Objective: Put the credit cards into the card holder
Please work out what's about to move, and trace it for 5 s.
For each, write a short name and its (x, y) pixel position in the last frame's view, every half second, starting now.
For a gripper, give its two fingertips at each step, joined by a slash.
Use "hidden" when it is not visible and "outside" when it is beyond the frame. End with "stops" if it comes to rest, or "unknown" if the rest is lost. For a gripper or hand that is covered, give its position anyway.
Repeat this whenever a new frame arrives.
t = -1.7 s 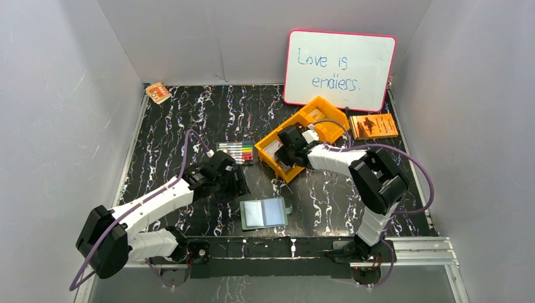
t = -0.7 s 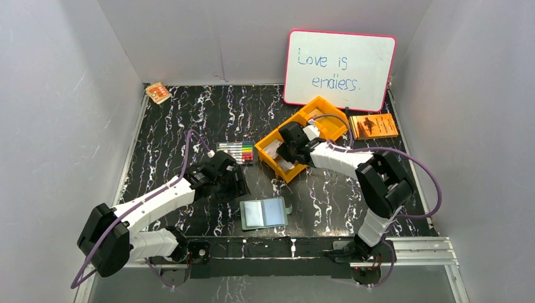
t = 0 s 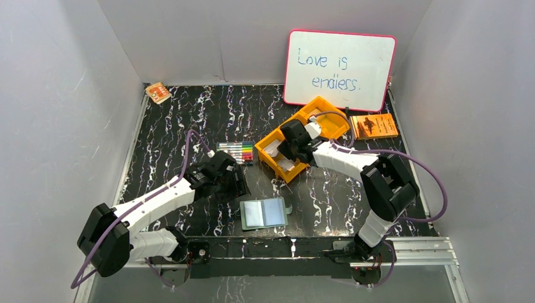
silver credit card: (280, 151) (284, 137) (283, 149) (277, 196) (276, 194) (275, 186) (280, 200) (270, 206) (268, 208) stops
robot's left gripper: (234, 199)/(250, 194) (235, 198)/(250, 192) (231, 186)/(247, 180) (230, 186)/(248, 179) (230, 198)/(247, 191) (225, 194)/(242, 185) (228, 197)/(245, 188) (233, 211)/(249, 204) (233, 214)/(247, 208) (236, 213)/(245, 209) (238, 212)/(244, 210)
robot's right gripper: (281, 149)/(281, 149) (283, 142)/(283, 142) (293, 126)/(293, 126) (286, 153)/(286, 153) (279, 203)/(279, 203) (280, 188)/(280, 188) (278, 180)/(278, 180) (279, 207)/(279, 207) (271, 206)/(271, 206) (271, 209)/(271, 209) (270, 212)/(270, 212)

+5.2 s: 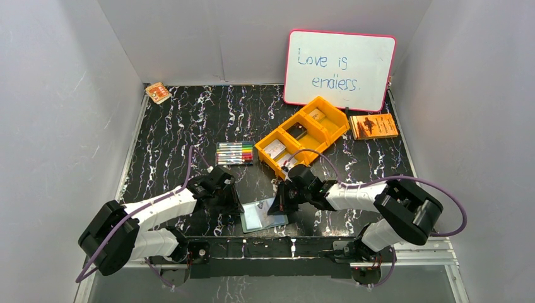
silver credit card: (265, 212) (263, 212) (261, 213) (260, 213) stops
robot's right gripper: (269, 213)/(269, 213) (269, 212)/(269, 212) (263, 214)/(263, 214) (263, 213)/(263, 213) (262, 214)/(262, 214) (259, 213)/(259, 213) (257, 213)/(257, 213) (257, 213)/(262, 213) (257, 212)/(265, 213) (255, 212)/(262, 213) (263, 209)/(272, 210)

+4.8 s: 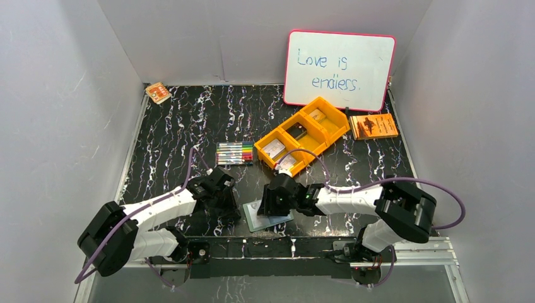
silver credit card: (257, 216) (257, 215) (256, 215) (251, 211) stops
robot's left gripper: (238, 214)/(240, 214) (235, 214)/(237, 214) (235, 214)/(237, 213) (234, 213)/(238, 212) (231, 212)/(236, 211) (222, 201)/(233, 197) stops
robot's right gripper: (258, 212)/(267, 213) (269, 206)/(279, 206) (288, 205)/(300, 206) (282, 212)/(292, 214) (274, 217)/(283, 219) (289, 155)/(303, 160) (284, 153)/(293, 160) (278, 147)/(285, 154) stops

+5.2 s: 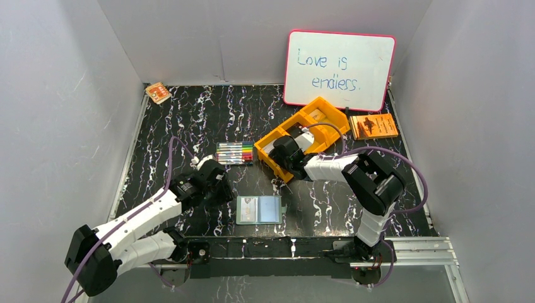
robot's right gripper: (273, 151)/(281, 158) (275, 153)/(279, 156) (278, 154)/(280, 155) (279, 153)/(279, 153) (278, 150)/(278, 150) (277, 147)/(285, 154) (274, 149)/(283, 158) (275, 151)/(280, 155) (277, 151)/(278, 152) (278, 149)/(278, 149) (277, 144)/(277, 144)

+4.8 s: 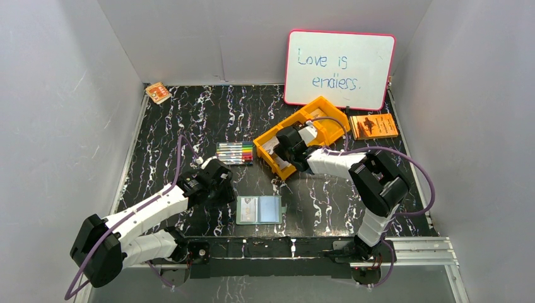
silver credit card: (273, 147) (275, 147) (275, 146) (281, 136) (286, 134) (286, 145) (292, 160) (296, 179) (284, 190) (280, 203) (284, 211)
robot's left gripper: (225, 203)/(236, 199) (225, 203)/(236, 199) (226, 202)/(236, 198) (225, 202)/(236, 198) (227, 180)/(237, 175) (226, 173)/(236, 168) (223, 182)/(238, 176) (221, 192)/(241, 184) (233, 198)/(253, 193) (244, 202)/(261, 198) (254, 202)/(268, 201)
robot's right gripper: (277, 147)/(277, 147) (279, 141)/(279, 141) (280, 139)/(280, 139) (283, 135)/(283, 135) (303, 128)/(303, 128) (295, 146)/(295, 146) (300, 152)/(300, 152) (295, 180)/(295, 180) (291, 194)/(291, 194) (284, 204)/(284, 204) (289, 207)/(289, 207)

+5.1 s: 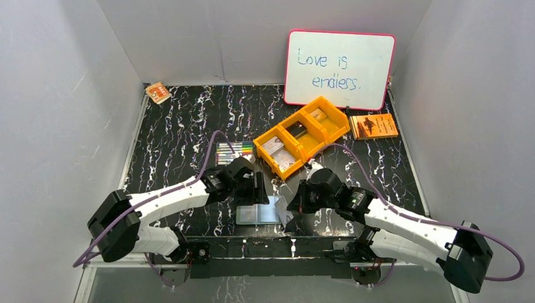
silver credit card: (284, 212) (288, 209) (289, 210) (288, 211) (284, 212) (280, 215) (274, 216) (268, 215) (260, 214) (262, 207) (263, 205)
robot's left gripper: (253, 203)/(268, 202) (253, 202)/(267, 203) (254, 206)/(262, 206) (255, 206)/(258, 206) (255, 206)/(257, 206) (255, 206)/(257, 206) (246, 205)/(254, 205) (241, 198)/(254, 198) (238, 200)/(252, 199) (232, 207)/(245, 206) (226, 207)/(237, 205)
robot's right gripper: (288, 208)/(288, 208) (292, 207)/(292, 207) (293, 207)/(293, 207) (292, 208)/(292, 208) (287, 210)/(287, 210) (282, 213)/(282, 213) (276, 212)/(276, 212) (271, 210)/(271, 210) (264, 211)/(264, 211) (262, 209)/(262, 209) (266, 203)/(266, 203)

